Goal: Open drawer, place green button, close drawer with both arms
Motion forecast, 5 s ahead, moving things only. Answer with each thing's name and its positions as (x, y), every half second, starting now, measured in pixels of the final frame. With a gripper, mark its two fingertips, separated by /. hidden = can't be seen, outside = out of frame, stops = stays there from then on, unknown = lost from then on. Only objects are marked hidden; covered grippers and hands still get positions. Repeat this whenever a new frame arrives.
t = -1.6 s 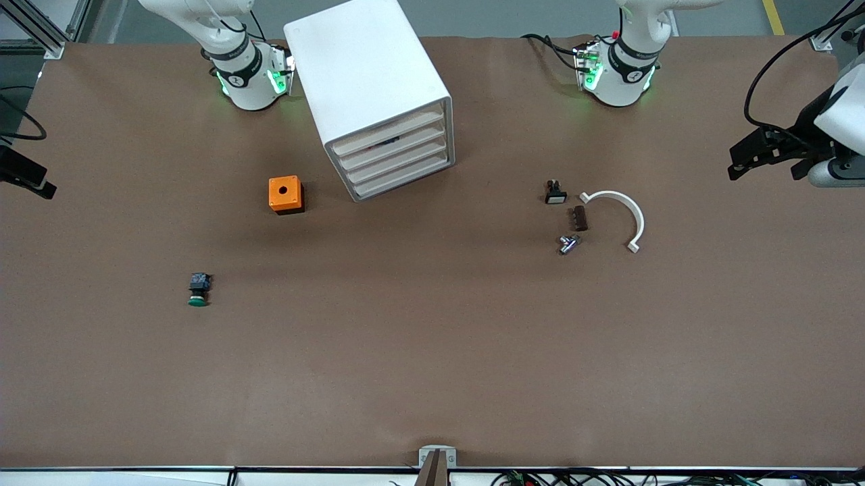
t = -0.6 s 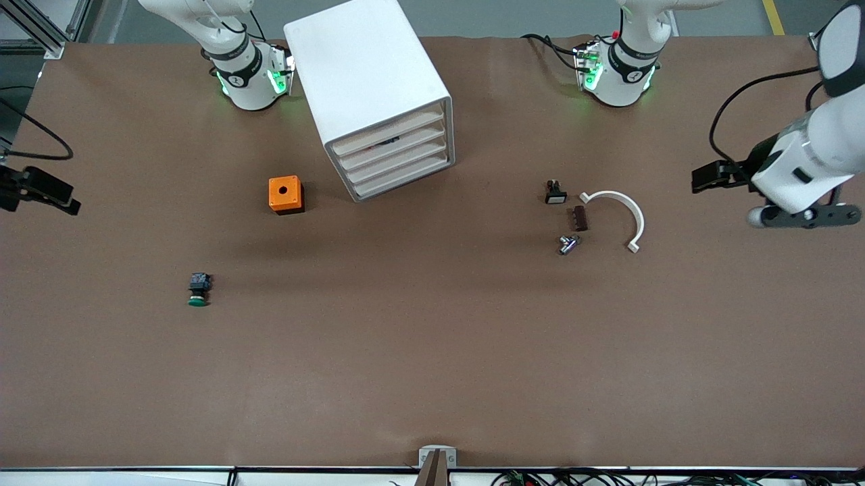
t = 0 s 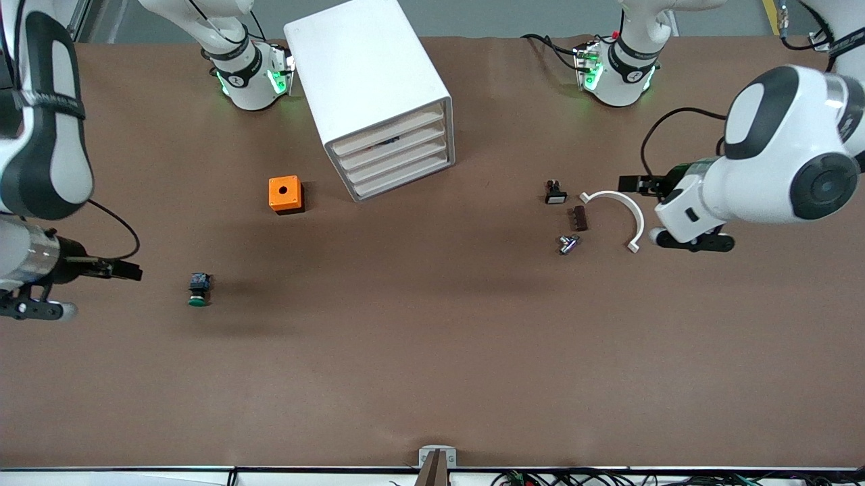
green push button: (199, 289) (199, 289) (199, 289) (199, 289) (198, 289) (191, 292) (184, 294) (176, 297) (163, 297) (156, 295) (209, 264)
white cabinet drawer: (380, 127) (380, 127) (380, 127) (380, 127) (380, 127) (380, 127) (380, 127) (380, 127) (382, 132) (384, 137) (391, 150)
robot's left gripper: (620, 185)/(665, 189) (547, 176)/(581, 184) (486, 172)/(513, 190) (450, 180)/(465, 198) (414, 175)/(425, 193) (400, 172)/(409, 188) (391, 164)/(397, 177) (381, 159)/(385, 167) (384, 164)/(386, 167) (392, 176)/(393, 179) (401, 190)/(402, 193)
robot's right gripper: (94, 272)/(138, 277) (135, 294)/(174, 297) (162, 288)/(197, 291) (173, 285)/(207, 287) (179, 284)/(208, 286) (189, 284)/(204, 286) (188, 286)/(203, 287) (170, 292)/(186, 294) (150, 288)/(168, 289) (145, 291)/(165, 291) (173, 269)/(193, 271)

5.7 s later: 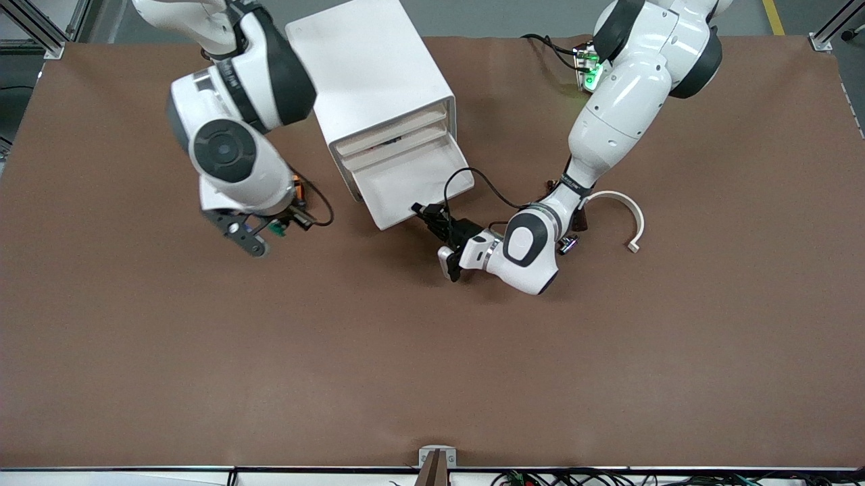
green push button: (286, 219) (339, 196) (376, 184) (395, 181) (399, 189) (404, 193) (407, 194) (408, 194) (408, 194) hidden hidden
robot's left gripper: (411, 206)/(412, 209) (433, 205)/(437, 219) (460, 219)/(471, 239) (489, 237)/(506, 257) (518, 257)/(541, 277) (536, 270)/(566, 283) (516, 268)/(551, 275) (474, 260)/(511, 260) (438, 249)/(474, 240) (407, 231)/(441, 221) (392, 215)/(426, 206)
robot's right gripper: (282, 205)/(297, 218) (346, 180)/(354, 197) (383, 177)/(388, 193) (401, 168)/(406, 183) (405, 181)/(409, 196) (410, 184)/(414, 199) (411, 178)/(417, 200) (405, 148)/(415, 186) (307, 109)/(325, 156) (177, 105)/(213, 141) (67, 127)/(110, 148)

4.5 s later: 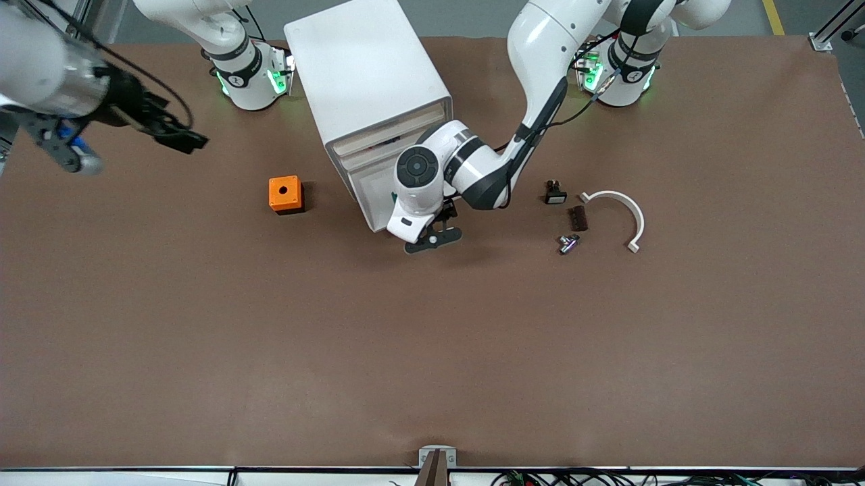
white cabinet drawer: (400, 170) (392, 154) (383, 135) (380, 127) stops
robot's left gripper: (406, 230)/(440, 220) (390, 212)/(424, 204) (369, 181)/(402, 174) (368, 180)/(401, 174) (416, 236)/(453, 232) (497, 271)/(538, 270) (604, 270)/(652, 274) (698, 231)/(753, 236) (732, 180)/(792, 180) (729, 171)/(788, 170) (724, 170)/(784, 171)
robot's right gripper: (168, 107)/(204, 141) (65, 129)/(108, 149) (50, 148)/(99, 162) (33, 164)/(87, 171) (31, 165)/(85, 171) (28, 166)/(83, 172) (24, 165)/(79, 172) stops

